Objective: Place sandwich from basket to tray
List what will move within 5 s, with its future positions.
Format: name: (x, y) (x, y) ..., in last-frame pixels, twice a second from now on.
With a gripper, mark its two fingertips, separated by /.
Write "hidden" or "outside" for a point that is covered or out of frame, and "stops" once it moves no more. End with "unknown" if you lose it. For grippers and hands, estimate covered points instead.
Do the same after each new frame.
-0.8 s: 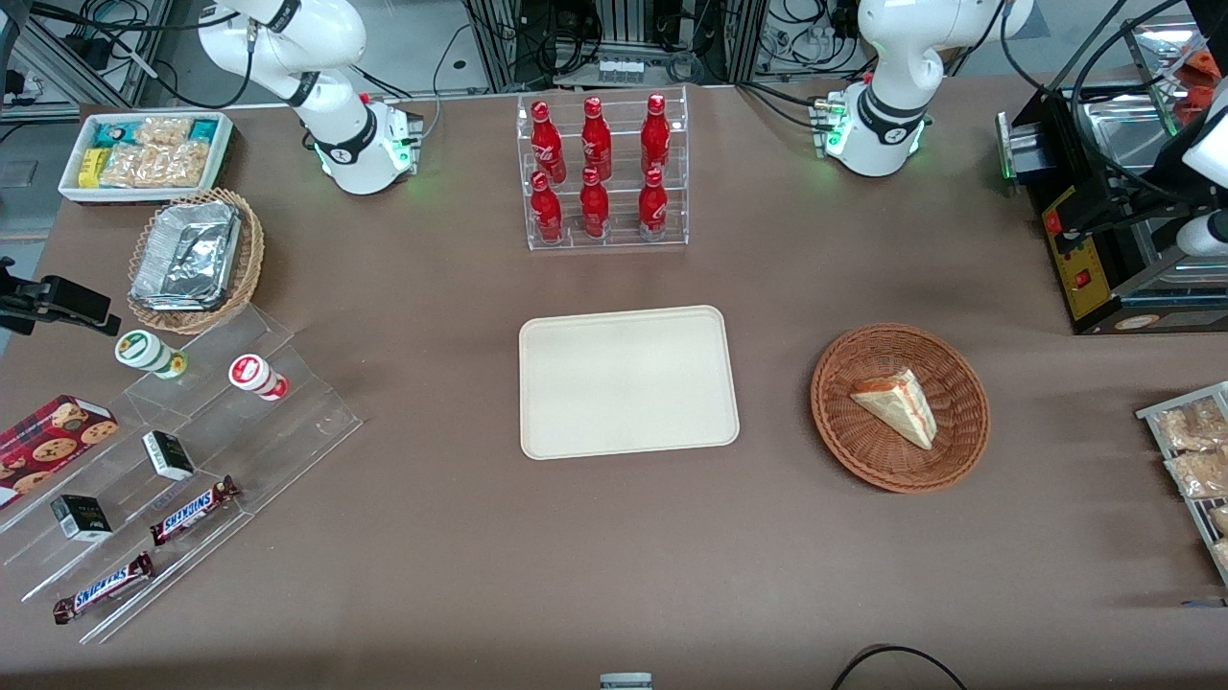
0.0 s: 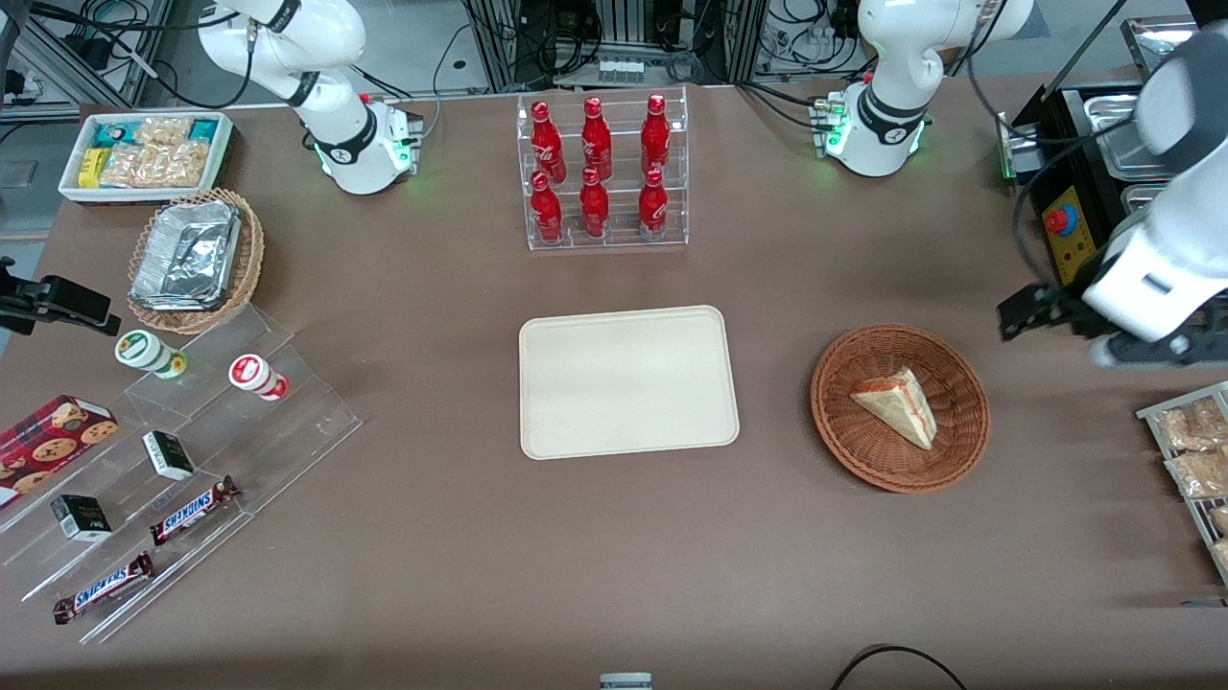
triangular sandwich: (898, 406) (898, 406) (898, 406) (897, 411) (899, 414) (882, 408) (751, 395) (666, 396) (639, 397) (627, 394) (622, 393)
gripper: (1005, 336)/(1080, 332) (931, 395)/(976, 366) (901, 404)/(930, 366) (885, 413)/(910, 375) (902, 409)/(913, 392) (882, 392)/(889, 386) (731, 356)/(740, 352) (652, 363)/(660, 362) (628, 374)/(636, 373) (619, 372)/(627, 372) (600, 376)/(639, 373)

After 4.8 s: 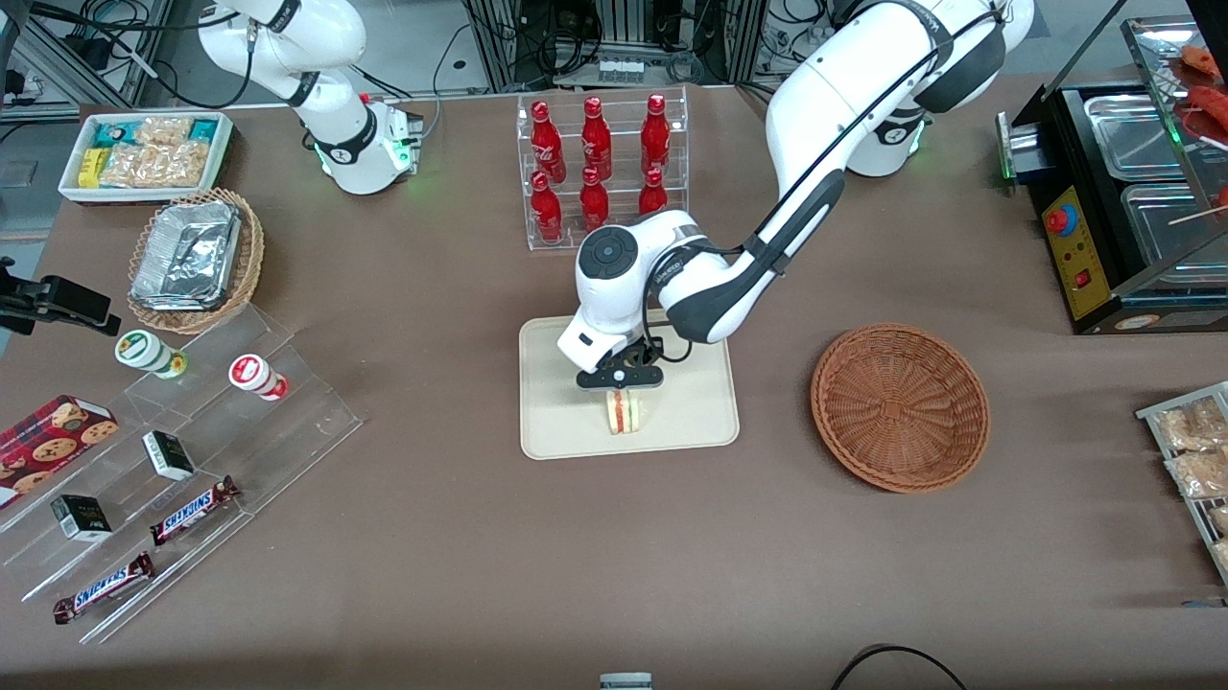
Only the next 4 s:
gripper: (612, 373)/(632, 372) (591, 375)/(646, 370) (680, 353)/(746, 332) (798, 347)/(868, 320) (927, 316)/(1007, 301) (1049, 268)/(1135, 262) (1066, 252)/(1152, 245) stops

